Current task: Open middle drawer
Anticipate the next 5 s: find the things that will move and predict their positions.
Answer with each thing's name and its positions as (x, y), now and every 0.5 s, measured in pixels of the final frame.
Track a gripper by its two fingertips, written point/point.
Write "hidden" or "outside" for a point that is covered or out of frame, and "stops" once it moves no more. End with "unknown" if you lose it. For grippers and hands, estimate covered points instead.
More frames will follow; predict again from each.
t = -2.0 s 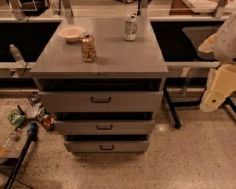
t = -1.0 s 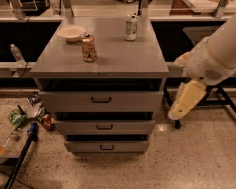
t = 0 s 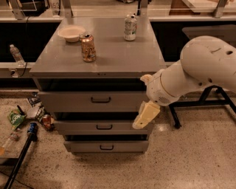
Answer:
robot gripper: (141, 78)/(135, 127) (138, 87)/(130, 135) (133, 105)/(125, 150) (128, 114)/(120, 157) (128, 114)/(118, 157) (124, 120)/(117, 158) (124, 123)/(118, 159) (127, 121)/(123, 156) (129, 118)/(126, 151) (128, 117)/(127, 149) (128, 116)/(127, 147)

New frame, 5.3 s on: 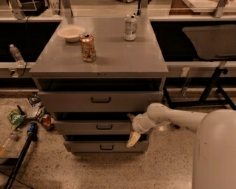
gray drawer with black handle: (104, 123) (104, 123) (104, 123) (104, 126) (104, 127) (104, 128) (103, 131) (103, 131) (103, 132) stops
robot gripper: (128, 115)/(128, 146) (128, 116)/(128, 144) (128, 118)/(127, 138) (128, 123)/(128, 134) (128, 126)/(129, 133) (128, 127)/(128, 135) (126, 133)/(126, 140) (125, 131)/(123, 154) (123, 135)/(121, 159) (121, 142)/(118, 161) (118, 148)/(116, 162)

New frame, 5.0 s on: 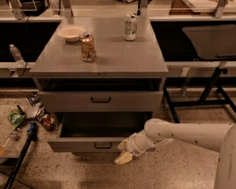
gray drawer with black handle: (103, 133) (103, 133) (103, 133) (103, 133) (103, 133) (103, 133) (103, 133) (103, 133) (103, 133) (103, 135) (103, 140)
robot gripper: (118, 148)/(116, 162) (123, 138)/(120, 154) (125, 135)/(125, 138) (123, 131)/(123, 133) (123, 131)/(124, 133) (123, 129)/(124, 132) (123, 129)/(123, 132) (121, 130)/(122, 133) (121, 132)/(122, 135) (120, 137)/(120, 140) (119, 145)/(119, 147)

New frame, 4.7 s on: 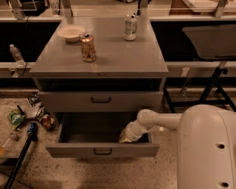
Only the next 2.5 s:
gray drawer with black handle: (103, 136) (103, 141) (103, 144) stops
robot gripper: (119, 139)/(120, 142) (118, 147)/(119, 150) (115, 152)/(116, 155) (113, 153)/(113, 156) (112, 147)/(113, 149) (120, 140)/(121, 142)

